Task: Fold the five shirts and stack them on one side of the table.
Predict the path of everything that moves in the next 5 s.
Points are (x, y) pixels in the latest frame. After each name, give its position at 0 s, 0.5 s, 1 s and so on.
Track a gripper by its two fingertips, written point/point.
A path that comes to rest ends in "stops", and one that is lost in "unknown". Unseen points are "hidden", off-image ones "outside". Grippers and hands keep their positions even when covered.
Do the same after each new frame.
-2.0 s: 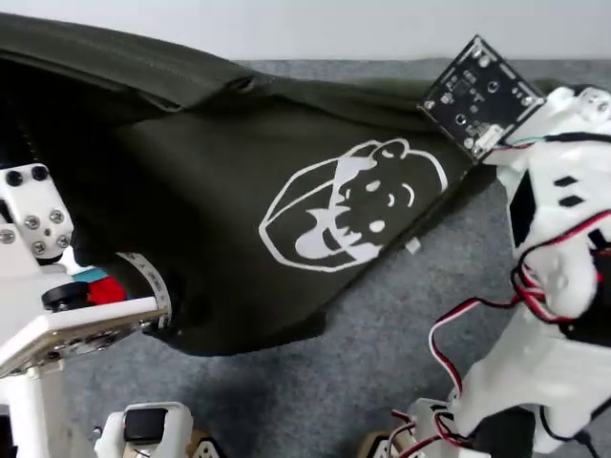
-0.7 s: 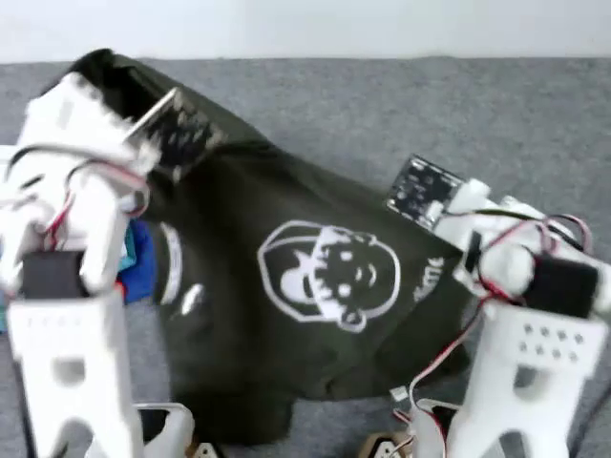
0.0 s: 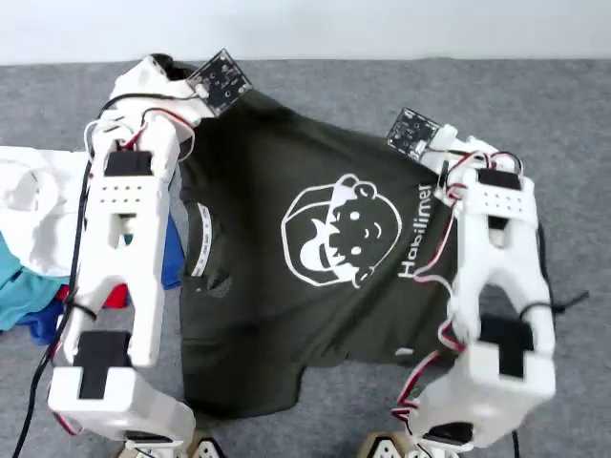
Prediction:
dark olive T-shirt with white logo: (301, 250) (299, 257) (299, 259) (299, 259) (299, 258) (299, 257) (300, 254) (301, 251) (302, 249) (304, 255) (305, 271)
left gripper: (155, 69)/(166, 67) (160, 74)/(172, 73) (169, 81)/(180, 81) (176, 88)/(187, 88) (182, 95)/(193, 95) (188, 102)/(199, 102) (184, 96)/(195, 96) (178, 87)/(189, 87) (171, 81)/(183, 81) (166, 102)/(177, 102) (163, 156)/(174, 157)
right gripper: (439, 185)/(450, 177) (435, 177)/(455, 162) (394, 180)/(414, 166) (381, 178)/(399, 166) (387, 171)/(402, 162) (393, 165)/(404, 158) (400, 149)/(411, 143) (408, 131)/(418, 125) (417, 123)/(428, 116) (427, 144)/(438, 138) (432, 188)/(443, 183)

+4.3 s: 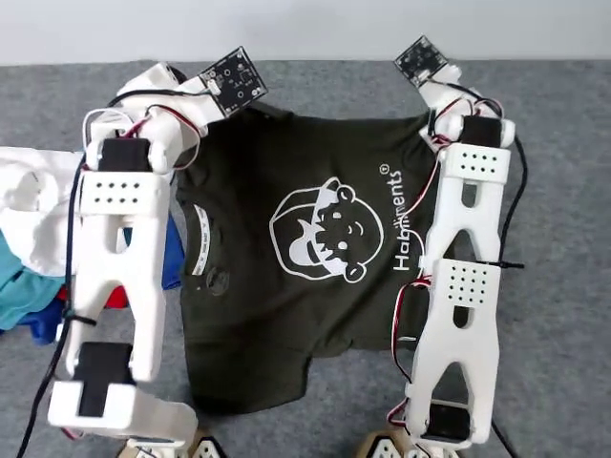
dark olive T-shirt with white logo: (304, 248) (305, 264) (306, 281) (307, 297) (308, 302) stops
left gripper: (167, 80)/(179, 80) (164, 135)/(175, 135) (161, 189)/(172, 190) (158, 243)/(168, 245) (157, 308)/(167, 310) (157, 332)/(168, 335) (155, 339)/(167, 335) (155, 347)/(169, 326) (124, 315)/(153, 282) (158, 256)/(181, 248) (180, 254)/(199, 248)
right gripper: (425, 126)/(435, 119) (430, 170)/(441, 165) (436, 215)/(446, 211) (441, 260)/(452, 257) (449, 302)/(460, 299) (452, 315)/(462, 312) (453, 319)/(466, 315) (452, 319)/(470, 312) (441, 277)/(463, 271) (402, 254)/(424, 244) (414, 260)/(430, 252)

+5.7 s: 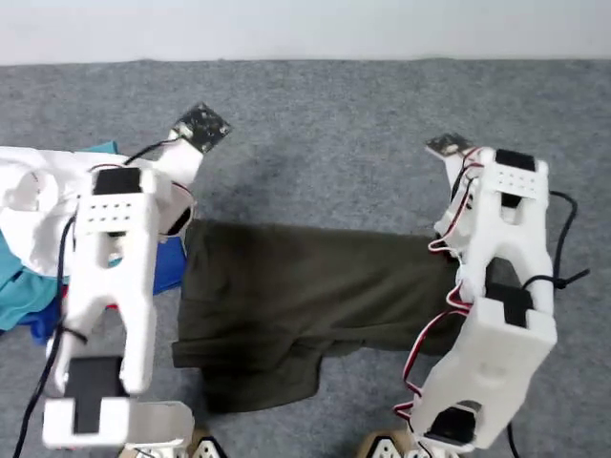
dark olive T-shirt with white logo: (318, 301) (318, 301) (318, 301) (318, 301) (318, 301) (321, 303) (325, 306) (326, 308) stops
left gripper: (158, 227)/(180, 235) (48, 240)/(69, 248) (2, 269)/(21, 277) (1, 275)/(17, 281) (0, 279)/(14, 284) (0, 279)/(14, 284) (0, 279)/(14, 284) (1, 276)/(17, 282) (3, 272)/(22, 278) (3, 272)/(22, 278) (1, 275)/(18, 282)
right gripper: (445, 254)/(461, 247) (376, 261)/(395, 252) (260, 347)/(271, 330) (249, 361)/(259, 345) (246, 362)/(256, 348) (261, 358)/(269, 346) (273, 358)/(280, 347) (279, 366)/(285, 355) (282, 381)/(288, 370) (278, 367)/(286, 353) (235, 331)/(243, 316)

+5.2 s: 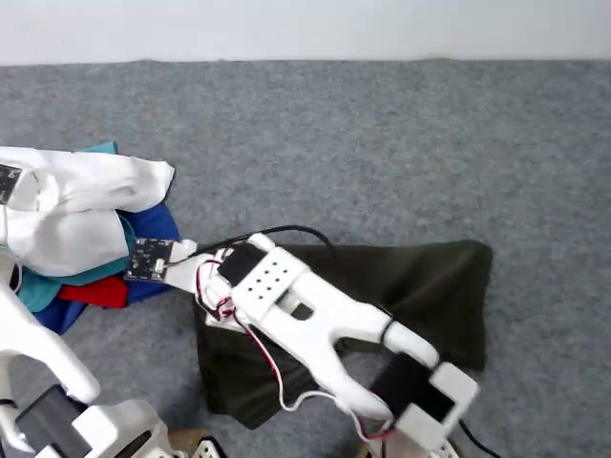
left gripper: (0, 277)/(16, 283) (0, 277)/(16, 283) (0, 277)/(16, 283) (0, 277)/(16, 283) (0, 277)/(16, 283) (0, 277)/(16, 283) (0, 277)/(16, 283) outside outside outside (158, 233)/(181, 235)
right gripper: (218, 317)/(226, 301) (200, 282)/(210, 269) (197, 273)/(208, 256) (221, 300)/(232, 283) (251, 340)/(262, 323) (260, 362)/(271, 346) (236, 373)/(246, 357) (207, 381)/(217, 365) (231, 358)/(243, 342) (300, 318)/(317, 307) (370, 277)/(390, 271)

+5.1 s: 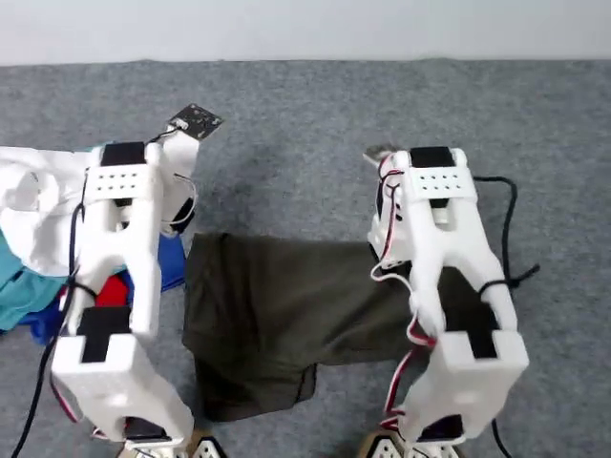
dark olive T-shirt with white logo: (321, 311) (321, 311) (321, 307) (321, 302) (321, 301) (321, 301) (327, 297) (349, 285) stops
left gripper: (158, 233)/(181, 235) (199, 246)/(221, 244) (206, 256)/(218, 254) (181, 242)/(197, 241) (157, 231)/(180, 231) (144, 238)/(166, 238) (134, 242)/(156, 242) (120, 243)/(142, 243) (50, 246)/(72, 246) (27, 257)/(48, 258) (4, 263)/(24, 265)
right gripper: (384, 269)/(405, 263) (414, 284)/(433, 279) (437, 264)/(450, 258) (432, 241)/(449, 234) (419, 243)/(439, 236) (431, 241)/(447, 234) (445, 232)/(457, 227) (458, 200)/(470, 196) (445, 172)/(464, 164) (372, 288)/(390, 275) (329, 404)/(336, 377)

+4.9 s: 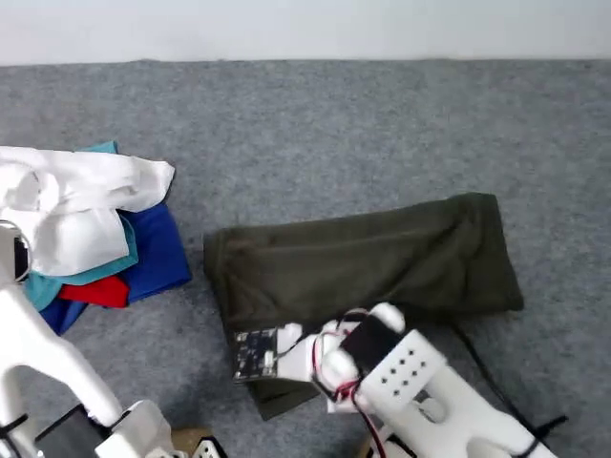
dark olive T-shirt with white logo: (349, 285) (349, 285) (350, 286) (352, 288) (354, 283) (358, 279) (361, 275) stops
left gripper: (4, 263)/(24, 265) (4, 263)/(24, 265) (4, 263)/(24, 265) (4, 263)/(24, 265) (5, 264)/(25, 266) (8, 269)/(29, 270) (11, 273)/(32, 273) (20, 281)/(41, 281) (64, 324)/(85, 319) (103, 343)/(124, 336) (126, 323)/(148, 317)
right gripper: (333, 403)/(340, 376) (314, 410)/(319, 384) (306, 406)/(310, 385) (297, 388)/(301, 377) (289, 350)/(294, 340) (292, 306)/(299, 296) (285, 279)/(295, 267) (248, 303)/(260, 285) (248, 275)/(262, 257) (294, 250)/(310, 236) (372, 227)/(392, 217)

